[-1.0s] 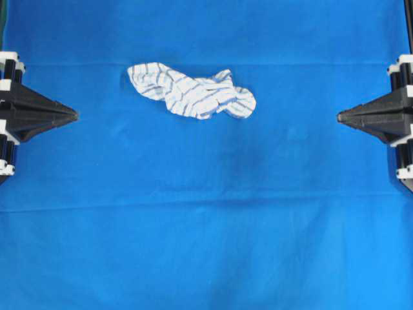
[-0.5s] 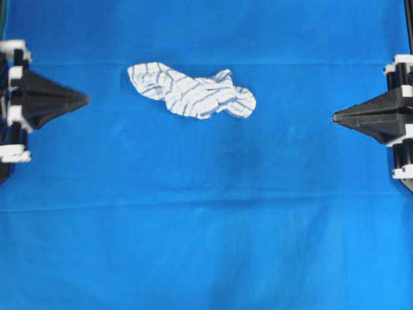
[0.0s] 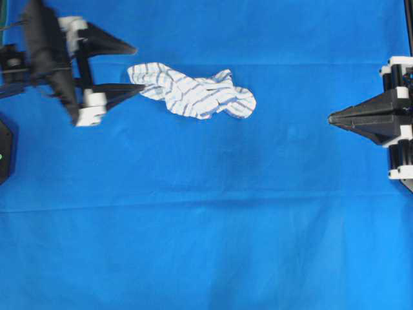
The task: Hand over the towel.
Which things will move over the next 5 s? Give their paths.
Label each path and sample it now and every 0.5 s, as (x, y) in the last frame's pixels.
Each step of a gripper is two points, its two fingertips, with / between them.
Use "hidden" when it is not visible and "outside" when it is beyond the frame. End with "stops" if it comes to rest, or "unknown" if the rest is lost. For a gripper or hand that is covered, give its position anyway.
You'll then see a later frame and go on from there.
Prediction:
white towel with blue stripes: (192, 92) (194, 92) (199, 93) (205, 95) (211, 99) (217, 103) (218, 104) (210, 102) (198, 99) (213, 97) (252, 91)
robot's left gripper: (136, 43)/(147, 86) (178, 66)/(189, 106) (180, 79)/(186, 109) (183, 74)/(185, 82) (192, 67)/(193, 78) (194, 70)/(195, 81) (194, 71)/(195, 82) (194, 72)/(195, 83) (194, 73)/(195, 85) (196, 68)/(198, 87) (166, 54)/(170, 111)
robot's right gripper: (325, 138)/(324, 123) (323, 139)/(322, 124) (320, 140)/(318, 125) (319, 140)/(318, 125) (319, 141)/(318, 125) (315, 136)/(314, 121) (272, 132)/(275, 77) (198, 132)/(203, 78) (186, 116)/(188, 92) (188, 111)/(190, 94) (241, 109)/(242, 92)

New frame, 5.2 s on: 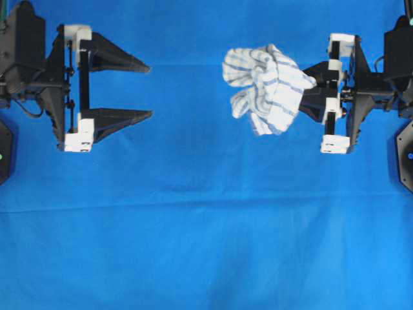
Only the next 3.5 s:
white towel with blue stripes: (268, 89) (241, 105) (215, 122) (210, 130) (210, 133) stops
robot's left gripper: (147, 58)/(150, 116) (145, 61)/(147, 119) (144, 60)/(146, 118) (144, 61)/(146, 119) (145, 61)/(146, 120) (144, 61)/(146, 120) (144, 60)/(145, 120) (71, 58)/(68, 121)
robot's right gripper: (261, 109)/(263, 91) (242, 115)/(244, 99) (213, 141)/(215, 129) (215, 146)/(217, 133) (216, 142)/(223, 99) (260, 120)/(265, 66) (268, 119)/(273, 64) (328, 119)/(331, 62)

